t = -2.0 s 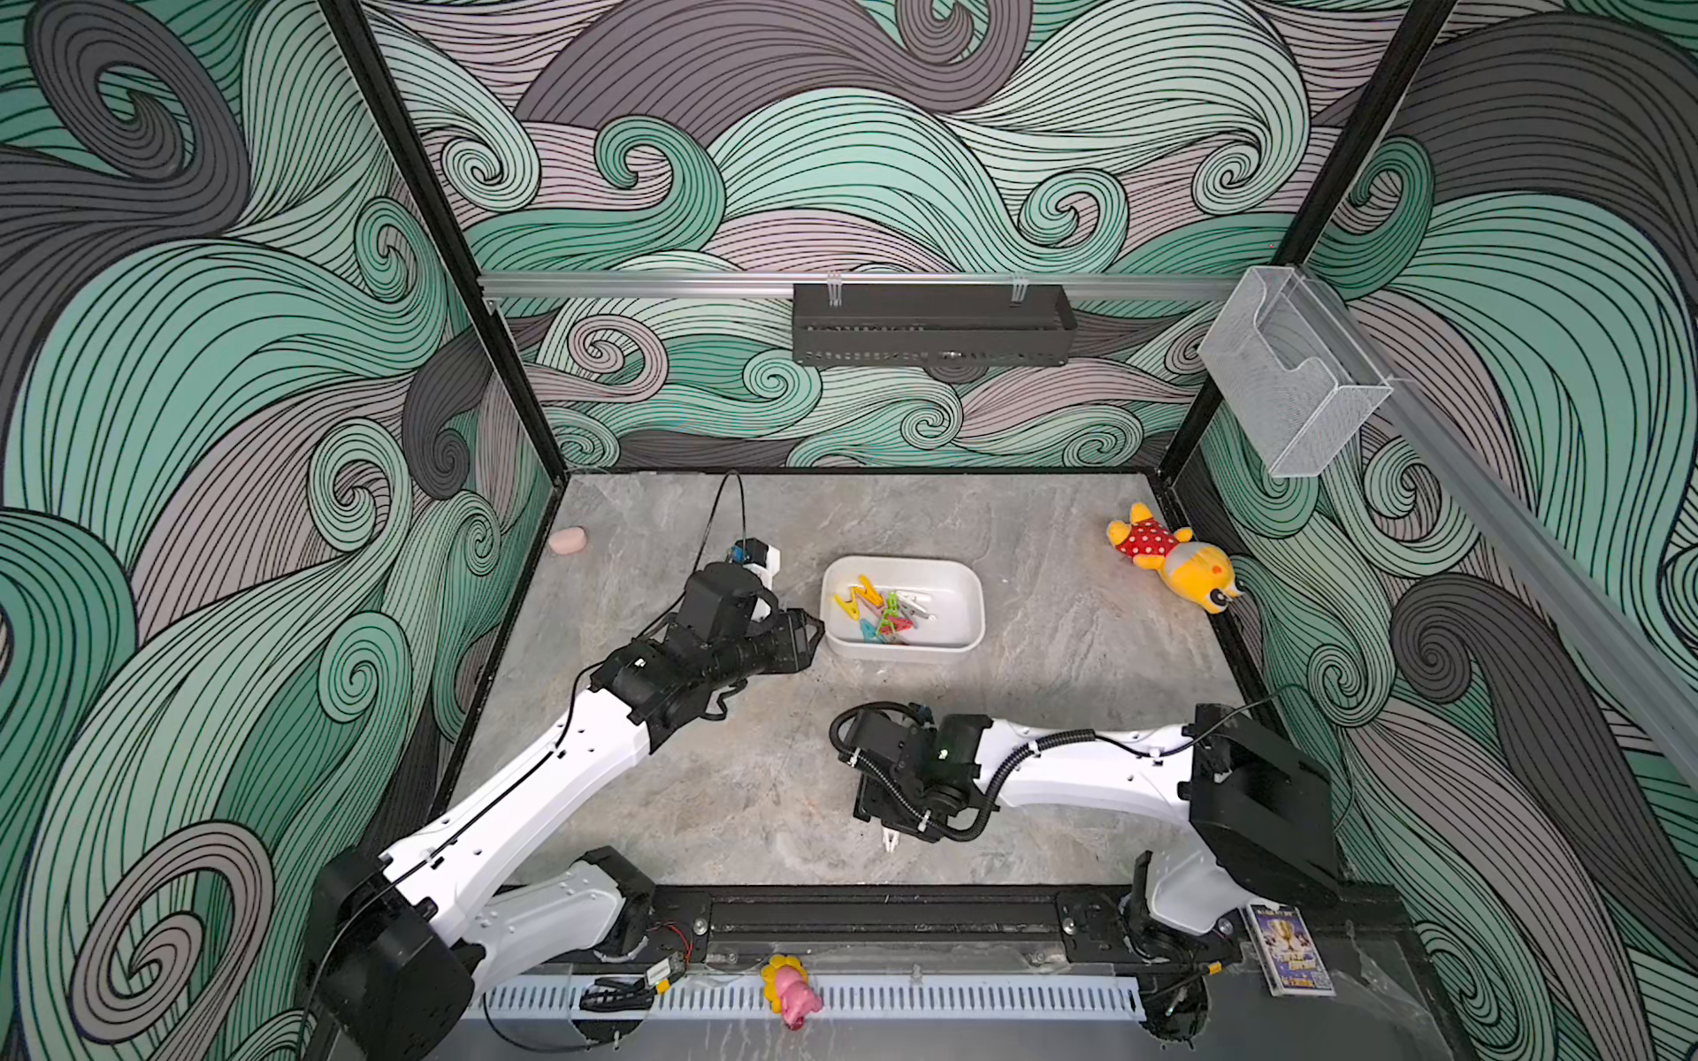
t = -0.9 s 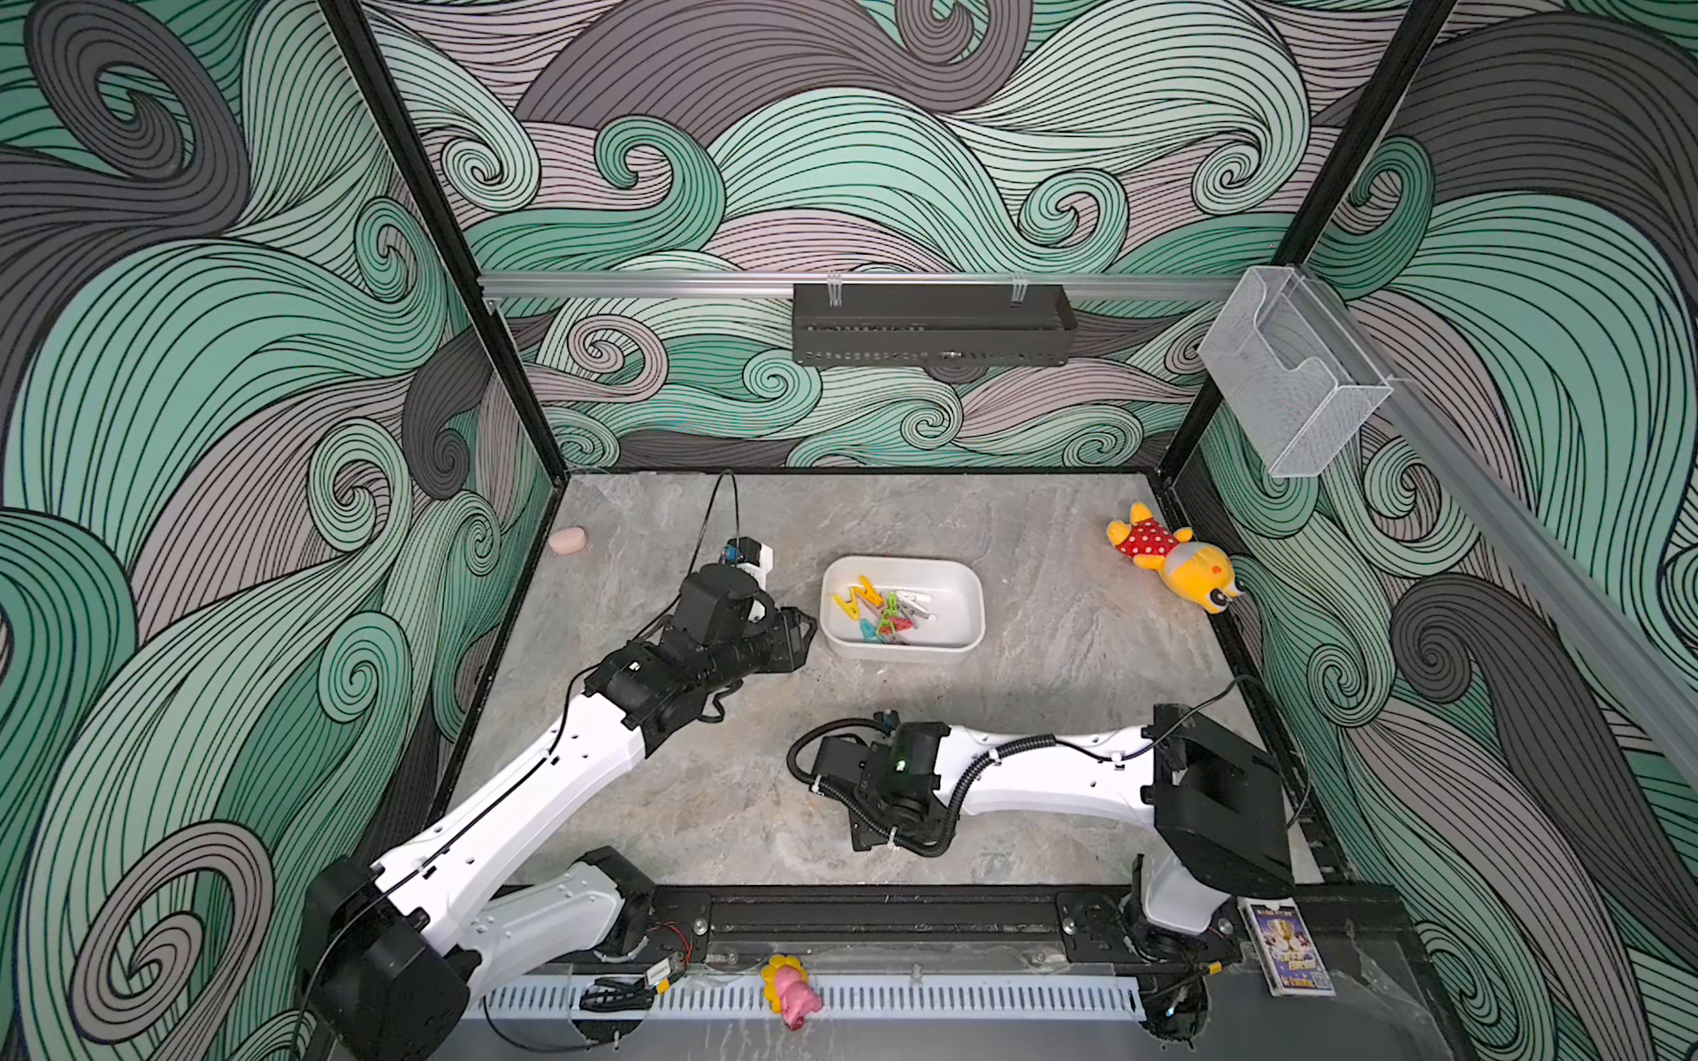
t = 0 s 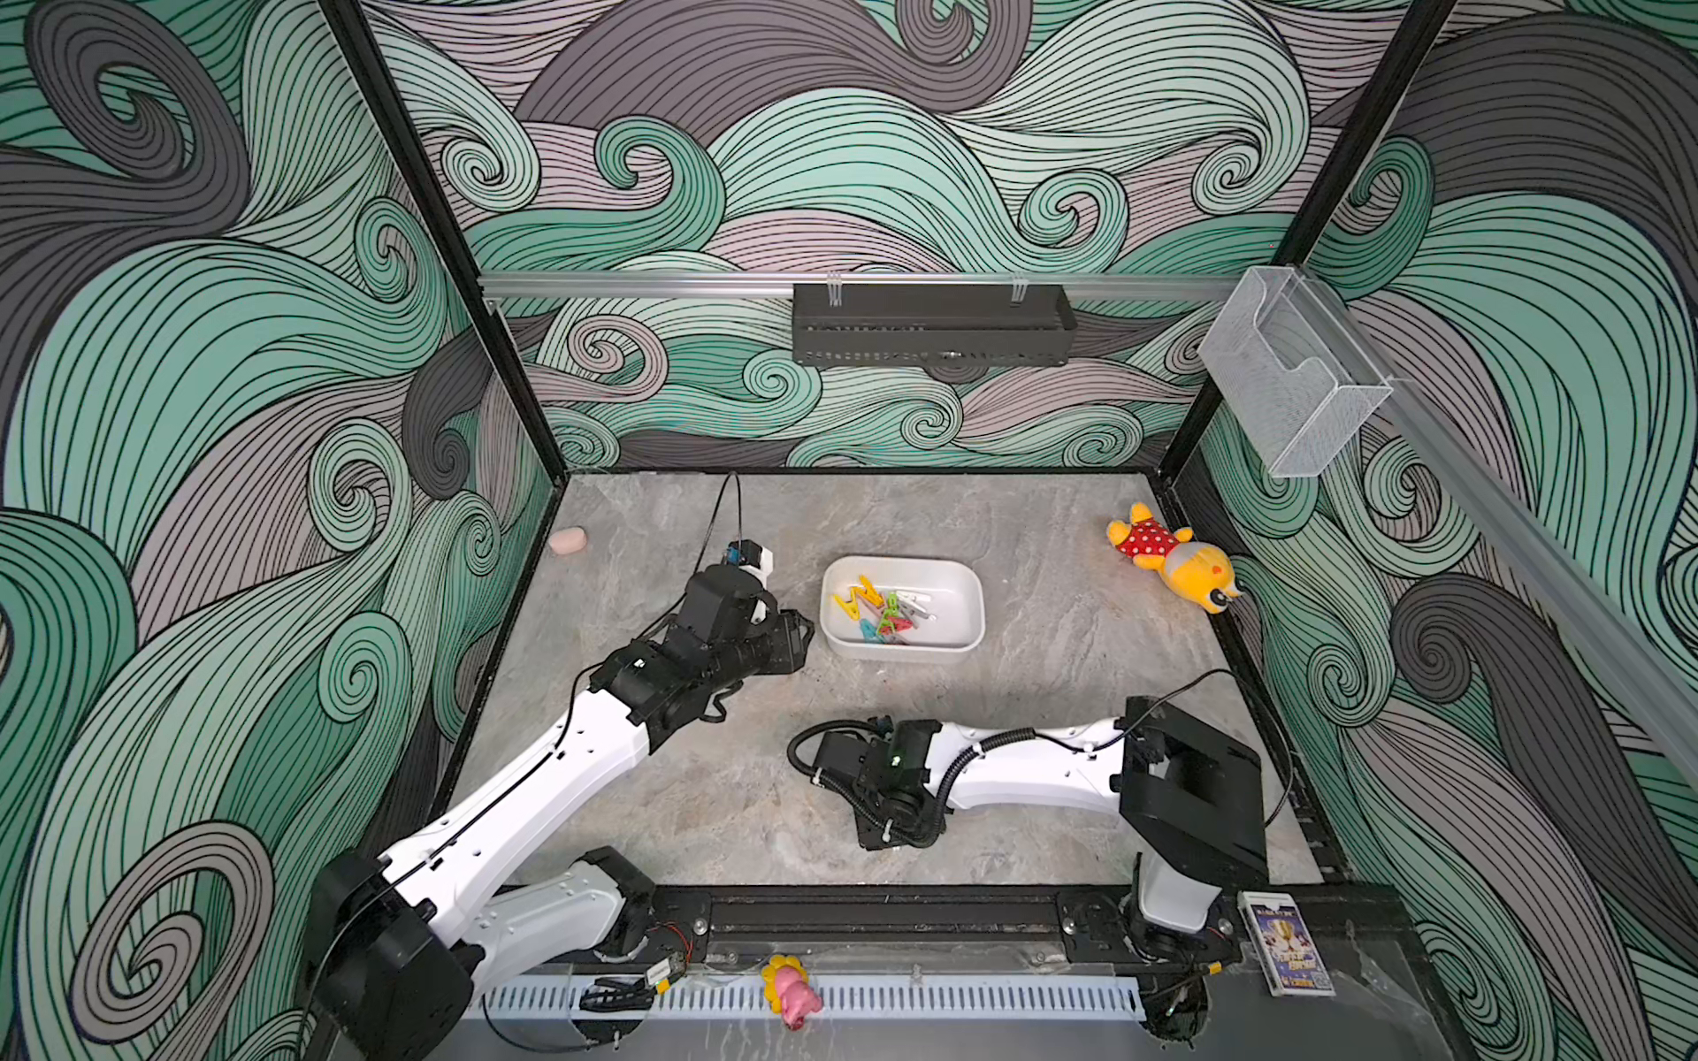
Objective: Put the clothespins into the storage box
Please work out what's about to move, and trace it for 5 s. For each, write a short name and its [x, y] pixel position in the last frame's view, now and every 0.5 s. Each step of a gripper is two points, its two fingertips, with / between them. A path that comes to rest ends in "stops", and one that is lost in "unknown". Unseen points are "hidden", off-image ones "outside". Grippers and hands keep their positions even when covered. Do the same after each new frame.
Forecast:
robot's left gripper: [782, 628]/[812, 626] [778, 617]/[809, 615] [752, 617]/[785, 613] [739, 630]/[773, 625] [748, 638]/[782, 633] [760, 650]/[794, 643] [778, 685]/[813, 672] [822, 745]/[854, 730] [846, 766]/[877, 745] [854, 763]/[884, 741] [860, 768]/[889, 748]
robot's right gripper: [877, 832]/[906, 827] [885, 830]/[903, 827] [909, 754]/[923, 753] [909, 608]/[921, 608] [908, 618]/[921, 618] [901, 607]/[926, 606] [912, 594]/[937, 593] [940, 672]/[968, 667] [938, 671]/[965, 666] [955, 676]/[982, 674] [947, 681]/[973, 678]

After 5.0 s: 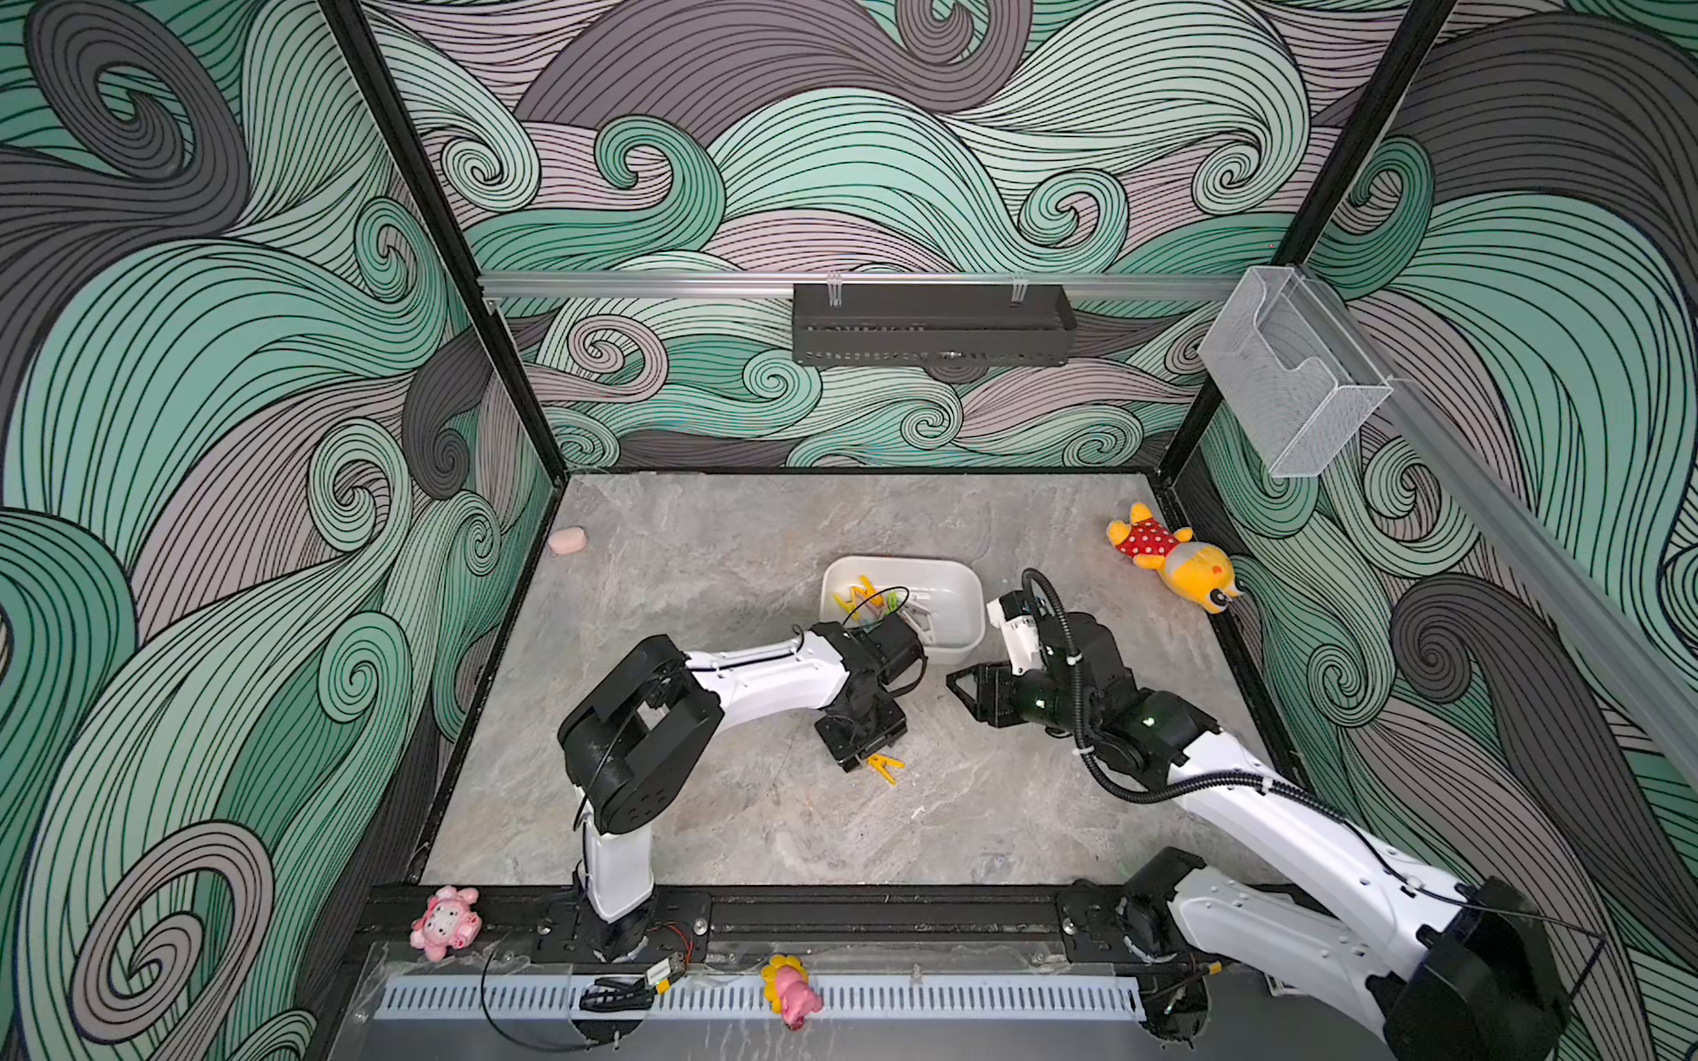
yellow clothespin: [883, 767] [883, 767] [878, 769] [875, 769] [854, 671] [902, 589] [908, 619] stops
robot's left gripper: [860, 768]/[889, 747] [865, 775]/[891, 756] [867, 776]/[883, 765] [866, 766]/[878, 760] [849, 664]/[862, 658] [900, 579]/[911, 575] [901, 599]/[915, 595] [891, 591]/[918, 584] [814, 568]/[867, 557] [663, 596]/[734, 600] [611, 638]/[677, 631]
robot's right gripper: [948, 681]/[973, 677] [955, 685]/[981, 683] [960, 686]/[985, 685] [962, 687]/[988, 687] [971, 676]/[999, 677] [976, 668]/[1004, 671] [971, 664]/[1000, 667] [970, 660]/[1000, 663] [975, 640]/[1037, 638] [1041, 593]/[1120, 579] [1066, 638]/[1135, 640]

